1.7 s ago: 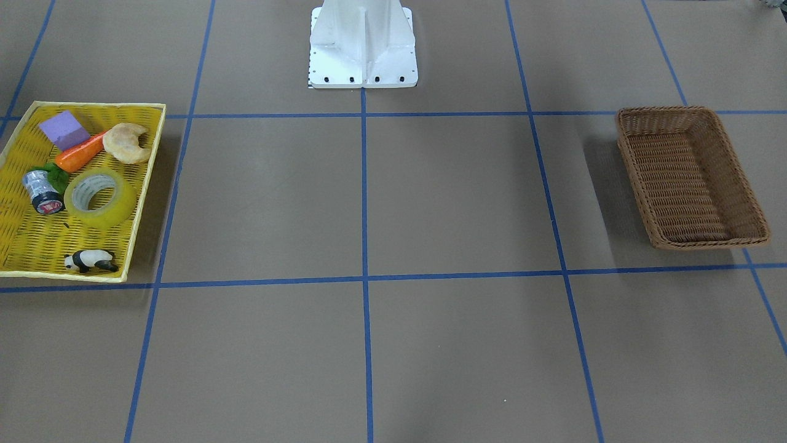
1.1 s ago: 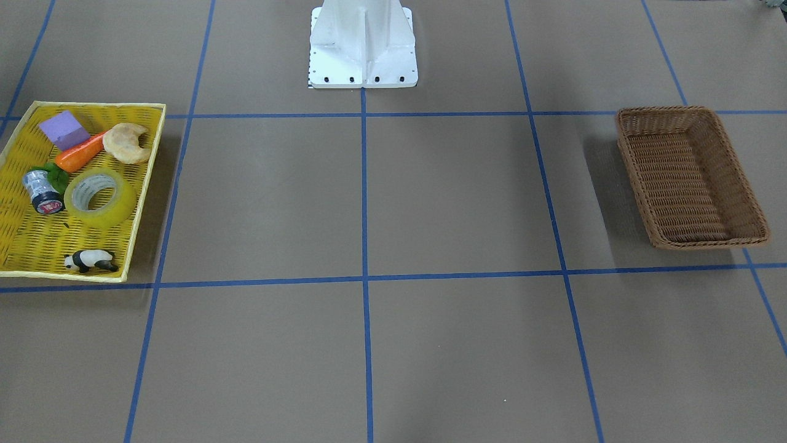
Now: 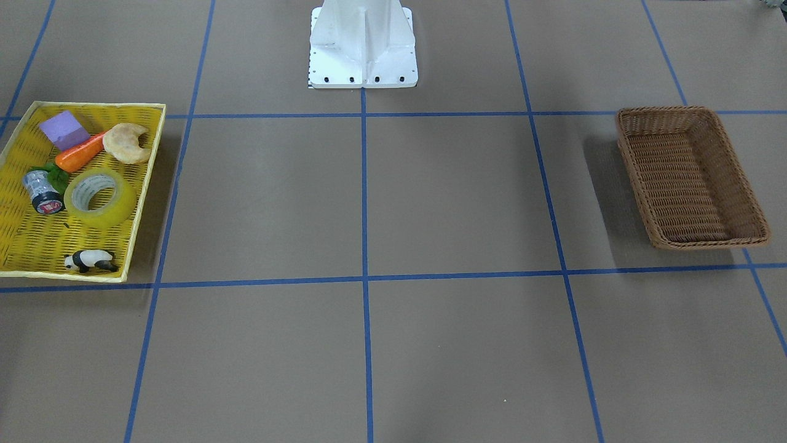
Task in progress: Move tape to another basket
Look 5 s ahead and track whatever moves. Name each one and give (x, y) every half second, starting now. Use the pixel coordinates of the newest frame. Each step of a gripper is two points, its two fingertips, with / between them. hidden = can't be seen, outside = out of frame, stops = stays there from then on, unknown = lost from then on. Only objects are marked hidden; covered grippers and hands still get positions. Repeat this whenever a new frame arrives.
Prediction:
yellow tape roll: (100, 198) (100, 198) (100, 198) (100, 198) (100, 199) (100, 200) (100, 201) (87, 202) (123, 204) (163, 207) (204, 210)
robot's left gripper: outside outside outside outside outside outside outside outside outside outside outside/(759, 199)
robot's right gripper: outside (1, 212)/outside (69, 208)/(20, 234) (90, 208)/(46, 232) (97, 204)/(55, 228) (91, 211)/(70, 224) (82, 210)/(72, 216) (65, 210)/(54, 216) (84, 223)/(73, 229) (132, 222)/(120, 228) (174, 218)/(163, 224)

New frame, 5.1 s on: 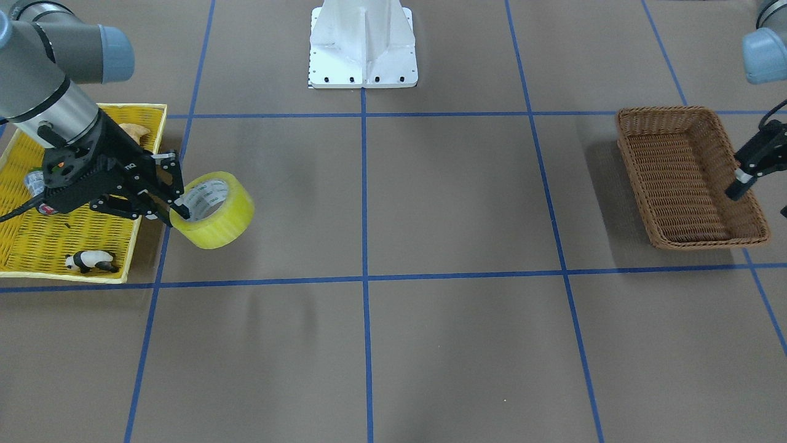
yellow tape roll: (213, 210) (290, 201) (367, 192) (405, 176) (430, 157) (455, 137) (458, 134) stops
robot's left gripper: outside/(735, 196) (676, 206)/(628, 180) (589, 182)/(546, 152) (538, 164)/(498, 128) (518, 154)/(480, 114) (512, 151)/(475, 110) (509, 151)/(472, 110) (505, 149)/(470, 109) (501, 149)/(466, 109) (497, 148)/(465, 111) (487, 144)/(467, 121)
robot's right gripper: (188, 217)/(177, 223) (264, 209)/(253, 215) (345, 196)/(334, 201) (399, 179)/(389, 185) (426, 158)/(416, 165) (435, 146)/(425, 153) (439, 138)/(429, 147) (437, 139)/(428, 148) (437, 139)/(428, 148) (439, 141)/(429, 149) (447, 126)/(417, 153)

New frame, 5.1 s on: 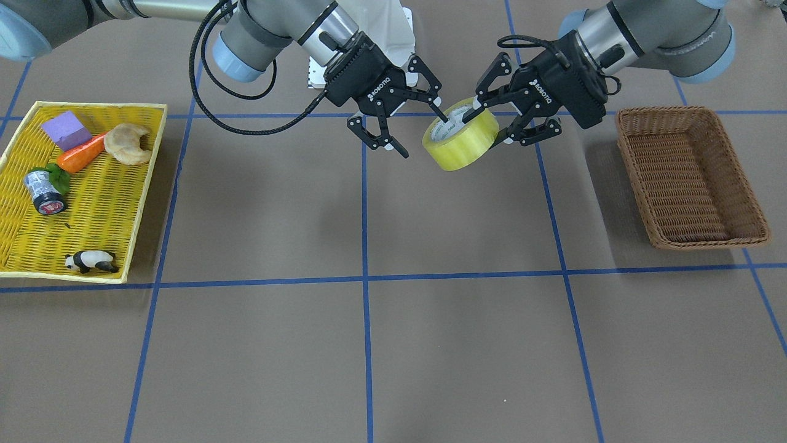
yellow tape roll: (461, 135) (464, 137) (486, 138) (555, 141) (622, 143) (672, 146) (704, 156) (699, 176) (691, 190) (675, 190) (665, 191)
robot's left gripper: (487, 144)/(467, 121) (489, 145)/(469, 123) (499, 148)/(479, 127) (544, 154)/(524, 137) (651, 147)/(632, 136) (720, 147)/(707, 137) (735, 159)/(724, 150) (745, 171)/(732, 162) (757, 175)/(734, 159) (759, 185)/(735, 168) outside/(760, 188)
robot's right gripper: (446, 123)/(412, 154) (436, 116)/(396, 155) (387, 158)/(344, 190) (248, 232)/(195, 253) (90, 252)/(29, 270) outside outside stops

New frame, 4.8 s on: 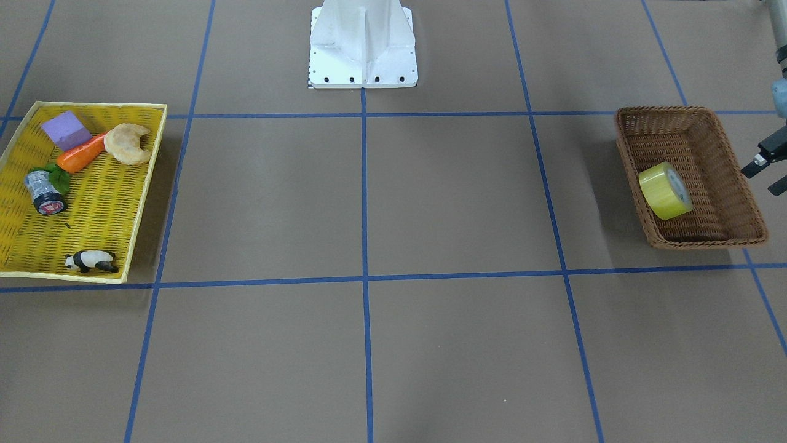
robot's left gripper: (773, 194)/(747, 177) outside outside outside outside stops

